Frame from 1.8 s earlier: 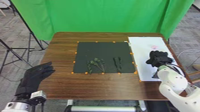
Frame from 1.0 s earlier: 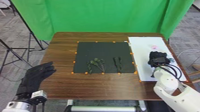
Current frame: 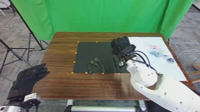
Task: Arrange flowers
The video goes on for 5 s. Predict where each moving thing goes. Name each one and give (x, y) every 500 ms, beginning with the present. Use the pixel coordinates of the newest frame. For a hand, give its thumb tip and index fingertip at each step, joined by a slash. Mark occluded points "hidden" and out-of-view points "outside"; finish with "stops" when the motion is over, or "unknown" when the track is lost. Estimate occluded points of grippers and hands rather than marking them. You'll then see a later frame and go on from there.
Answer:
left black-gloved robot hand: (37, 78)/(50, 72) (40, 75)/(53, 69) (43, 72)/(56, 66) (44, 70)/(57, 64) (45, 70)/(58, 63) (46, 70)/(59, 63) (46, 70)/(59, 64) (45, 70)/(58, 64) (44, 71)/(57, 65) (40, 72)/(53, 66) (37, 74)/(50, 68)
right black-gloved robot hand: (112, 51)/(113, 46) (99, 56)/(99, 51) (85, 62)/(85, 57) (80, 64)/(80, 60) (80, 65)/(80, 60) (79, 65)/(80, 59) (77, 68)/(80, 58) (74, 71)/(79, 59) (71, 74)/(79, 60) (71, 70)/(77, 58) (72, 67)/(74, 56)

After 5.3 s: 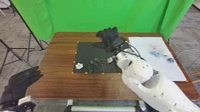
left black-gloved robot hand: (31, 82)/(43, 75) (33, 81)/(45, 75) (36, 81)/(49, 74) (38, 81)/(51, 74) (39, 80)/(52, 73) (39, 80)/(52, 73) (39, 80)/(52, 73) (40, 80)/(52, 73) stops
right black-gloved robot hand: (95, 45)/(97, 35) (144, 47)/(150, 41) (165, 55)/(172, 50) (168, 58)/(176, 53) (165, 58)/(172, 53) (160, 57)/(167, 52) (155, 56)/(161, 51) (153, 55)/(159, 50) (151, 55)/(157, 50) (149, 55)/(155, 50) (150, 57)/(154, 52)

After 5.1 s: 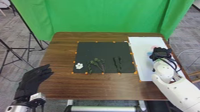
left black-gloved robot hand: (41, 79)/(54, 72) (41, 79)/(54, 72) (39, 79)/(52, 72) (38, 78)/(51, 72) (40, 76)/(53, 69) (42, 73)/(55, 67) (42, 71)/(55, 65) (43, 70)/(56, 64) (44, 70)/(57, 64) (44, 70)/(57, 64) (43, 73)/(56, 67)
right black-gloved robot hand: (150, 57)/(154, 52) (152, 58)/(154, 54) (143, 53)/(144, 48) (114, 48)/(115, 42) (98, 50)/(99, 45) (87, 54)/(87, 49) (87, 56)/(87, 51) (86, 57)/(87, 52) (86, 58)/(88, 51) (84, 56)/(88, 49) (98, 55)/(102, 48)

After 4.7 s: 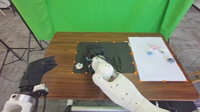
left black-gloved robot hand: (44, 71)/(57, 65) (42, 74)/(55, 68) (40, 78)/(52, 72) (39, 81)/(52, 74) (40, 81)/(53, 74) (41, 80)/(54, 73) (41, 80)/(54, 73) (41, 80)/(54, 73) (40, 80)/(53, 73) (39, 80)/(52, 73) (37, 79)/(50, 73)
right black-gloved robot hand: (83, 55)/(87, 48) (108, 55)/(112, 48) (132, 55)/(136, 48) (153, 58)/(158, 52) (163, 60)/(169, 54) (165, 61)/(172, 55) (165, 63)/(170, 58) (167, 63)/(171, 58) (166, 58)/(169, 54) (131, 57)/(133, 52) (96, 55)/(96, 50)

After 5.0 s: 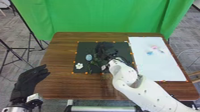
left black-gloved robot hand: (37, 79)/(50, 73) (39, 78)/(52, 71) (40, 76)/(53, 70) (41, 74)/(54, 68) (42, 75)/(55, 69) (42, 76)/(55, 69) (42, 78)/(55, 72) (42, 79)/(55, 73) (43, 78)/(56, 72) stops
right black-gloved robot hand: (96, 55)/(96, 50) (96, 57)/(96, 51) (96, 58)/(96, 53) (96, 59)/(96, 54) (95, 60)/(96, 54) (94, 59)/(95, 52) (104, 49)/(104, 40) (142, 48)/(145, 41) (151, 53)/(155, 47) (147, 56)/(152, 50) (146, 55)/(149, 50)

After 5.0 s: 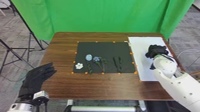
right black-gloved robot hand: (146, 55)/(149, 50) (147, 56)/(150, 51) (142, 51)/(144, 47) (121, 46)/(122, 42) (104, 51)/(104, 46) (101, 56)/(102, 51) (101, 58)/(102, 52) (101, 55)/(102, 49) (103, 51)/(104, 44) (104, 47)/(106, 39) (136, 47)/(140, 40)

